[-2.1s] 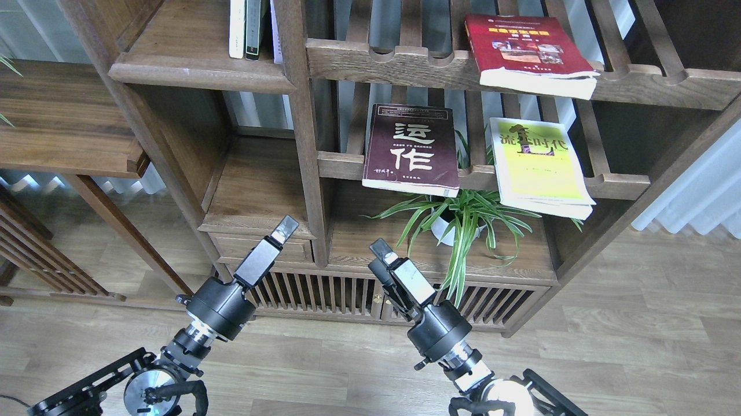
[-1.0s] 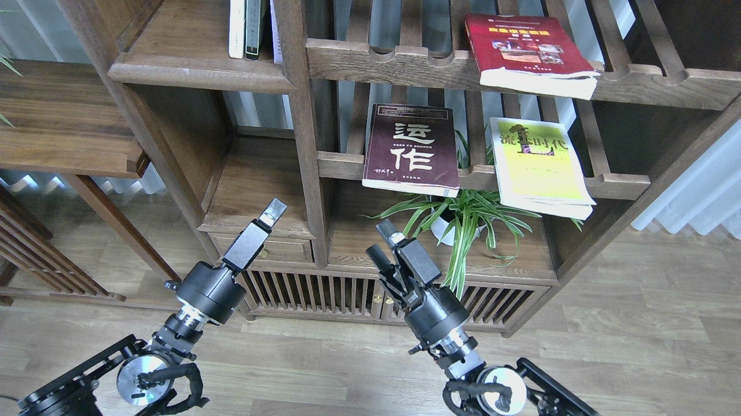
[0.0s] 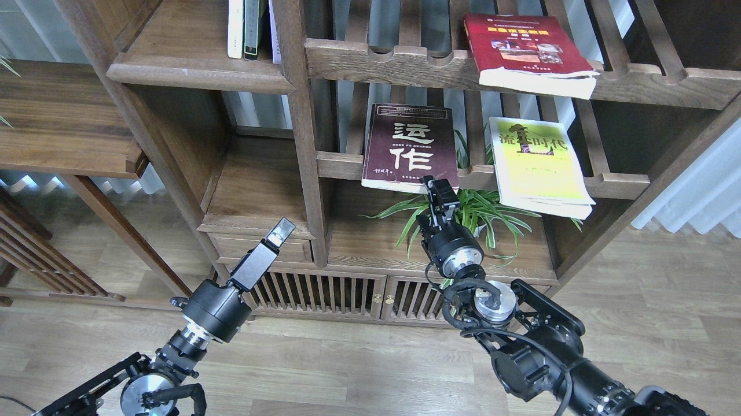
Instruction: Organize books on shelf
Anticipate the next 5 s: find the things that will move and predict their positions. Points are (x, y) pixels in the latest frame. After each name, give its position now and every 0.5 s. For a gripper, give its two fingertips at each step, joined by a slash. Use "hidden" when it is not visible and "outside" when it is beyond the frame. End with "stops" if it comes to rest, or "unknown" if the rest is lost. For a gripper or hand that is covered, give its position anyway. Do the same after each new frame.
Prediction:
maroon book with white characters: (411, 148) (411, 148) (411, 148) (404, 142) (397, 139) (394, 153) (400, 195) (378, 217) (354, 235) (330, 250) (321, 252)
robot's left gripper: (268, 212)/(313, 249) (272, 213)/(317, 249) (272, 216)/(318, 251) (269, 225)/(313, 260) (251, 214)/(298, 247) (226, 209)/(277, 237) (206, 205)/(256, 230) (189, 180)/(235, 204) (250, 206)/(287, 238) (291, 231)/(315, 258) (311, 252)/(314, 255)
robot's right gripper: (448, 189)/(405, 196) (448, 177)/(407, 183) (441, 178)/(409, 183) (419, 168)/(416, 168) (385, 155)/(383, 156) (400, 178)/(397, 179) (410, 227)/(408, 228) (392, 249)/(390, 250) (363, 262)/(361, 263) (341, 274)/(339, 276) (329, 279)/(326, 282)

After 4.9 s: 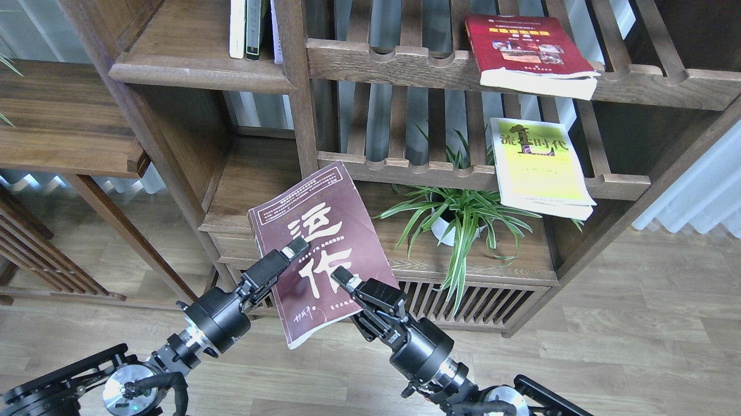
maroon book with white characters: (322, 252) (316, 252) (310, 254) (270, 233) (220, 164) (125, 74) (157, 66) (161, 37) (140, 25) (118, 12) (115, 3)
robot's left gripper: (311, 250)/(315, 254) (307, 248)/(309, 251) (299, 251)/(301, 254) (259, 228)/(261, 230) (210, 150)/(210, 151) (129, 69)/(129, 69) (160, 65)/(160, 65) (148, 7)/(148, 7) outside outside outside
robot's right gripper: (329, 279)/(326, 281) (333, 268)/(309, 289) (341, 258)/(300, 295) (362, 263)/(322, 295) (370, 267)/(331, 299) (378, 270)/(340, 301) (380, 272)/(342, 303) (382, 277)/(344, 308) (380, 280)/(342, 312) (374, 285)/(338, 320) (370, 281)/(333, 317)

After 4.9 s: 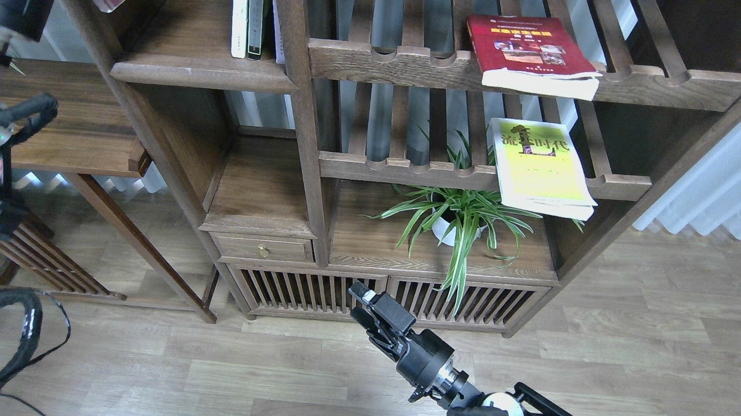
maroon book with white characters: (109, 2) (138, 3) (147, 1) (151, 4) (180, 12) (192, 16) (194, 18) (195, 22) (197, 22) (201, 23) (206, 23)
robot's right gripper: (370, 281)/(334, 317) (368, 282)/(331, 319) (365, 281)/(327, 319) (363, 282)/(325, 320) (358, 287)/(321, 326) (356, 286)/(319, 325) (355, 290)/(317, 329) (353, 293)/(315, 334) stops

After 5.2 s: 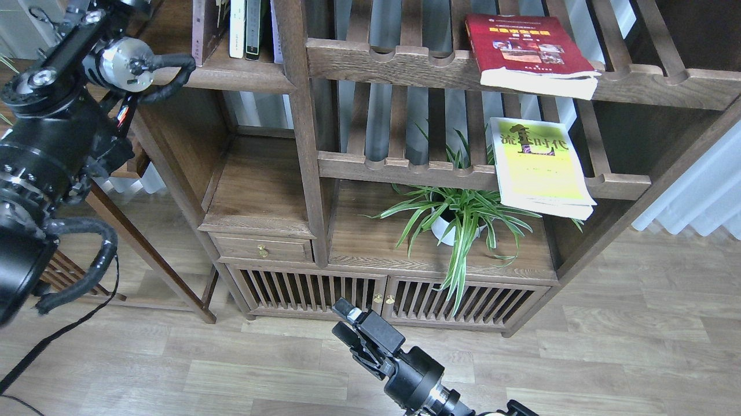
robot's left gripper: outside outside outside outside/(285, 6) (261, 96)/(311, 130) (303, 135)/(345, 173) (304, 132)/(346, 171) (311, 135)/(352, 174) (316, 139)/(355, 179) stops
robot's right gripper: (354, 296)/(316, 337) (349, 285)/(310, 327) (371, 260)/(330, 296) (410, 228)/(367, 256) (447, 220)/(403, 241) (506, 182)/(458, 190) (533, 204)/(487, 205) (557, 206)/(511, 203) (557, 205)/(515, 199) (550, 200)/(529, 197) (562, 189)/(560, 188)

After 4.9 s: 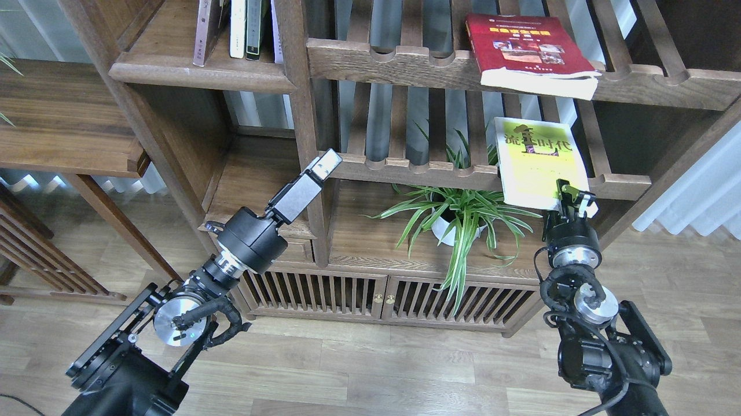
yellow-green book: (543, 165) (546, 156) (494, 152) (442, 160) (402, 181) (375, 201) (353, 219) (340, 227) (335, 224) (317, 209) (284, 179)
robot's left gripper: (317, 139)/(355, 179) (308, 140)/(348, 180) (292, 144)/(336, 178) (299, 161)/(345, 197) (320, 178)/(362, 216) (320, 181)/(360, 219) (298, 192)/(333, 229) (318, 205)/(332, 219) (321, 212)/(324, 214) (319, 213)/(322, 216) (287, 180)/(290, 183)
robot's right gripper: (561, 190)/(559, 190) (574, 161)/(572, 161) (537, 164)/(535, 164) (458, 182)/(456, 183) (430, 197)/(428, 198) (407, 213)/(405, 214) (384, 227)/(382, 228) (378, 231)/(376, 232) (376, 230)/(373, 232) (398, 218)/(359, 245) (404, 221)/(364, 247)

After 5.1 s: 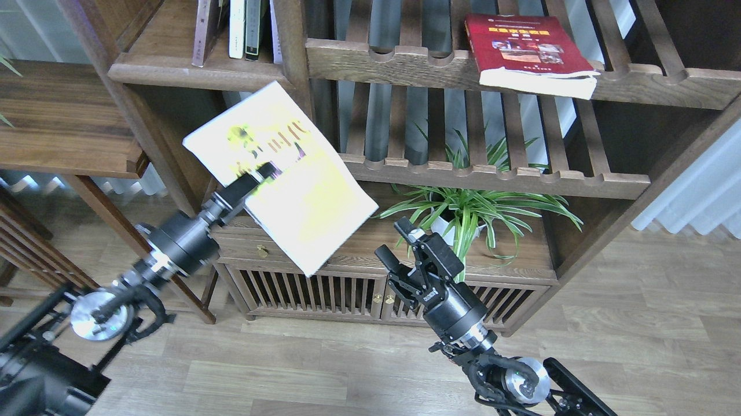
yellow-green book: (280, 176) (227, 144) (182, 113) (133, 29) (121, 9) (84, 9) (135, 9) (147, 8) (164, 7) (182, 5) (189, 8)
robot's left gripper: (277, 165)/(280, 168) (230, 134)/(232, 137) (169, 96)/(172, 98) outside outside outside outside outside outside outside outside
robot's right gripper: (404, 222)/(364, 249) (396, 236)/(358, 267) (397, 235)/(359, 265) (396, 233)/(358, 264) (395, 235)/(358, 266) (386, 243)/(349, 276) stops

